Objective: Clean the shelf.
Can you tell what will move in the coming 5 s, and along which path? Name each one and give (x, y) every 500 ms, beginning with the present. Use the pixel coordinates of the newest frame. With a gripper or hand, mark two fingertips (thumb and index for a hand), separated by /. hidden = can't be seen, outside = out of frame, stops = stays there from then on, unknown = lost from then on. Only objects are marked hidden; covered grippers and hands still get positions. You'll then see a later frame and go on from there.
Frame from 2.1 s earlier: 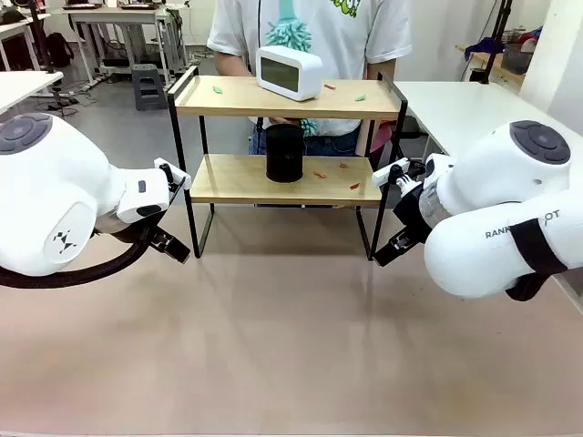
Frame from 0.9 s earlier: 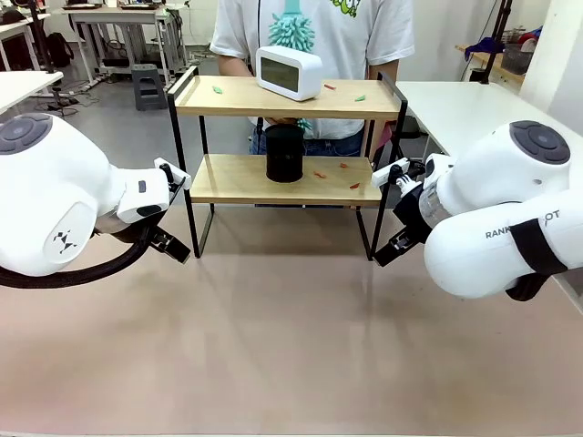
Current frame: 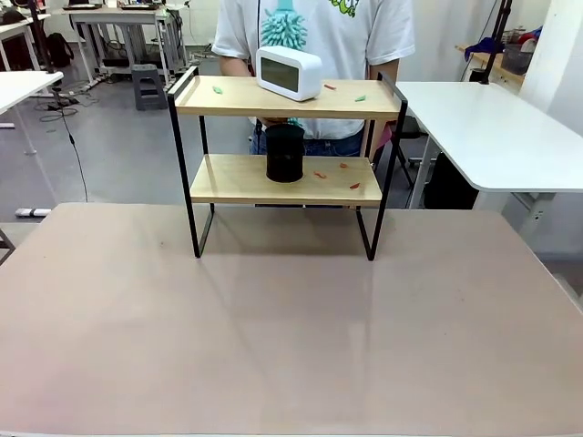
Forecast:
teal microfiber duster: (284, 40) (231, 27) (159, 64) (146, 95) (145, 96) (144, 96) (144, 96) (144, 97) (147, 98) (149, 92) (120, 101)
hand on the left: (284, 102)/(290, 116) (244, 89)/(246, 102) (203, 80)/(201, 98) (187, 79)/(186, 102) (185, 77)/(186, 103) (184, 76)/(186, 102) (184, 76)/(186, 102) (181, 75)/(185, 103) (178, 74)/(184, 107) (187, 96)/(190, 136) (217, 177)/(210, 190)
hand on the right: (358, 193)/(361, 208) (351, 193)/(350, 208) (349, 193)/(347, 208) (348, 193)/(346, 208) (348, 193)/(346, 208) (348, 193)/(346, 208) (348, 193)/(346, 208) (348, 193)/(346, 208) (346, 193)/(344, 208) (344, 193)/(342, 208) (338, 193)/(335, 208)
robot's left gripper: outside outside outside outside (10, 69)/(22, 119) (78, 67)/(82, 116) (100, 75)/(103, 124) (115, 97)/(116, 109) (129, 99)/(129, 110) (132, 105)/(132, 111) (46, 110)/(46, 116)

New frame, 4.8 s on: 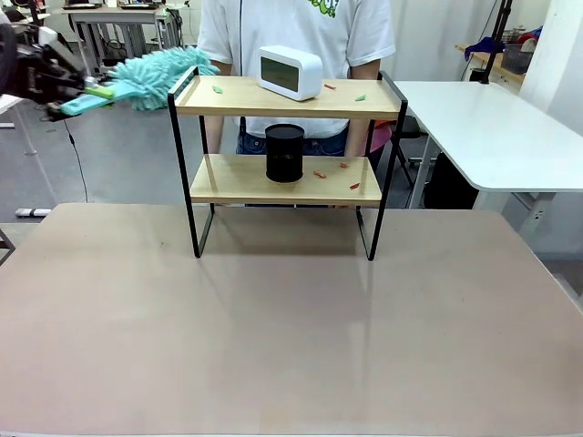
teal microfiber duster: (143, 83) (85, 128) (27, 173) (24, 169) (23, 168) (23, 168) (72, 208) (122, 232) (155, 215) (188, 199) (207, 179)
black mesh pen holder: (284, 153) (284, 153) (284, 153) (284, 153) hidden (286, 22) (283, 26) (289, 27) (309, 21) (329, 16) (341, 15)
hand on the left: (217, 177)/(210, 189) (217, 177)/(211, 191) (217, 178)/(212, 192) (214, 179)/(210, 194) (213, 180)/(210, 195) (216, 181)/(214, 198) (216, 181)/(214, 197) (220, 182)/(218, 197) (233, 185)/(231, 201) (246, 189)/(245, 205) (258, 189)/(256, 206)
hand on the right: (340, 193)/(336, 208) (335, 193)/(332, 208) (330, 192)/(328, 208) (304, 145)/(282, 155) (297, 103)/(274, 112) (303, 29)/(292, 33) (300, 8)/(292, 8) (305, 10)/(297, 11) (326, 6)/(316, 11) (347, 3)/(336, 12) (359, 1)/(347, 12)
robot's left gripper: (110, 98)/(110, 104) outside outside outside outside outside outside (75, 279)/(72, 278) (129, 255)/(124, 255) (140, 243)/(135, 243) (186, 217)/(180, 218)

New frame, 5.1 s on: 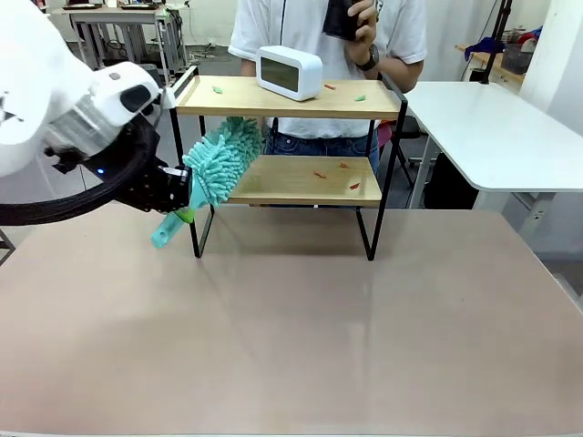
teal microfiber duster: (210, 175) (231, 175) (272, 184) (313, 193) (338, 197) (304, 180) (259, 186) (131, 209) (4, 144) stops
black mesh pen holder: (343, 15) (344, 14) (343, 13) (341, 12) (340, 12) (338, 13) (338, 14) (336, 16) (332, 23) (318, 55) (295, 118)
red paper scrap: (320, 175) (320, 175) hidden hidden hidden (390, 256) stops
red paper scrap: (354, 186) (354, 186) hidden hidden hidden (351, 268) stops
red paper scrap: (343, 165) (343, 165) hidden hidden hidden (372, 241) stops
hand on the right: (361, 1)/(349, 12) (363, 0)/(351, 11) (361, 0)/(349, 10) (360, 0)/(348, 10) (359, 0)/(347, 9) (358, 1)/(345, 11) (357, 1)/(344, 12) (355, 2)/(343, 13) (349, 9)/(338, 20) (333, 41)/(324, 50) (311, 97)/(308, 113)
robot's left gripper: (189, 217)/(183, 218) (214, 212)/(208, 213) (271, 228)/(265, 228) (308, 234)/(302, 233) (308, 230)/(302, 229) (264, 207)/(259, 207) (247, 216)/(242, 216) (51, 245)/(49, 244) outside outside outside

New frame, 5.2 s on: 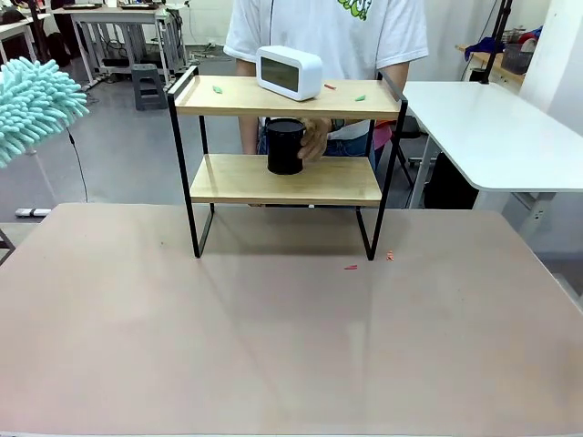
teal microfiber duster: (0, 142) (0, 142) (0, 135) (38, 98) (113, 58) (140, 61) (164, 52) (192, 57) (204, 72) (242, 79) (304, 81)
white digital clock: (289, 73) (289, 73) (315, 36) (330, 0) (308, 0) (299, 0) (301, 0) (302, 0) hidden hidden hidden
hand on the left: (258, 189)/(259, 206) (258, 189)/(257, 206) (266, 189)/(266, 205) (265, 189)/(264, 205) (246, 189)/(247, 206) (240, 189)/(242, 206) (239, 189)/(242, 206) (246, 189)/(248, 206) (257, 189)/(258, 206) (264, 189)/(266, 206) (272, 189)/(273, 207)
hand on the right: (302, 121)/(302, 141) (306, 70)/(275, 70) (329, 25)/(297, 20) (345, 0)/(322, 0) (330, 0)/(302, 0) (316, 0)/(289, 0) (318, 0)/(290, 0) (330, 0)/(301, 0) (349, 0)/(320, 0) (360, 0)/(332, 0) (371, 0)/(344, 0)
robot's left gripper: outside outside outside outside (126, 99)/(118, 103) (121, 94)/(114, 99) (161, 63)/(154, 68) (184, 82)/(176, 85) (198, 101)/(191, 104) (235, 100)/(228, 103) (302, 109)/(295, 111)

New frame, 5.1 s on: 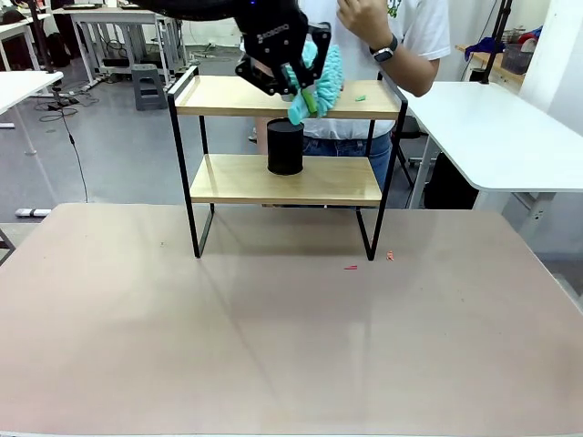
teal microfiber duster: (316, 82) (323, 85) (284, 76) (177, 50) (69, 25) (4, 19) (2, 44) (1, 69) (19, 69) (67, 31) (125, 47)
green paper scrap: hidden hidden (362, 136) (357, 184) (352, 232) (349, 260) stops
green paper scrap: (360, 98) (372, 106) (378, 131) (375, 181) (372, 231) (371, 261) stops
red paper scrap: (341, 88) (367, 99) (384, 132) (387, 198) (390, 264) (392, 303) stops
hand on the right: (373, 0)/(346, 0) (377, 0)/(349, 0) (379, 0)/(351, 0) (379, 0)/(350, 0) (378, 0)/(350, 0) (365, 6)/(343, 3) (332, 22)/(325, 12) (299, 38)/(308, 20) (303, 81)/(318, 67) (364, 166)/(372, 169) (382, 197)/(385, 210)
robot's left gripper: (312, 109)/(304, 111) (326, 108)/(318, 110) (268, 101)/(261, 102) (203, 92)/(197, 95) (91, 1)/(86, 8) outside (37, 111)/(33, 118) outside outside (48, 60)/(45, 69) (3, 56)/(9, 69)
robot's right gripper: outside outside outside outside outside outside outside outside outside outside (561, 88)/(578, 38)

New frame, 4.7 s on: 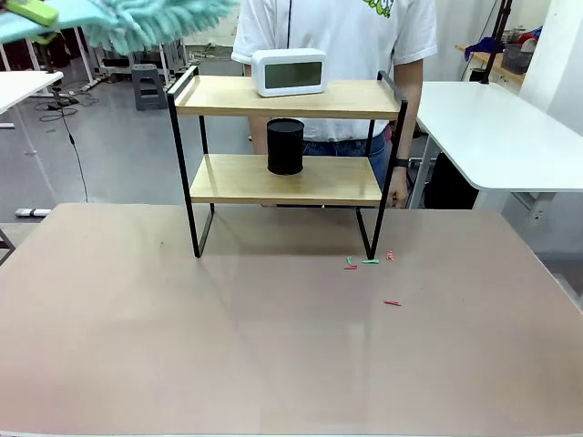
teal microfiber duster: (87, 16) (150, 67) (155, 95) (226, 157) (230, 153) (228, 155) (233, 159) (237, 162) (242, 161) (281, 144) (410, 38)
hand on the right: (388, 199)/(394, 210) (377, 196)/(380, 209) (382, 197)/(384, 210) outside outside outside outside outside outside outside (373, 195)/(375, 209)
robot's left gripper: (51, 23)/(50, 34) (6, 79)/(12, 92) (15, 101)/(20, 114) (59, 161)/(65, 173) (68, 155)/(73, 167) (69, 155)/(74, 167) (65, 153)/(71, 165) (67, 153)/(72, 165) (52, 105)/(84, 179) (60, 57)/(77, 126) outside/(8, 45)
robot's right gripper: outside (577, 82)/outside (523, 87)/(540, 35) (401, 129)/(407, 80) (379, 169)/(401, 108) (384, 179)/(404, 131) (389, 179)/(401, 152) (403, 182)/(409, 170) (404, 178)/(410, 167) (424, 166)/(429, 155) (573, 59)/outside

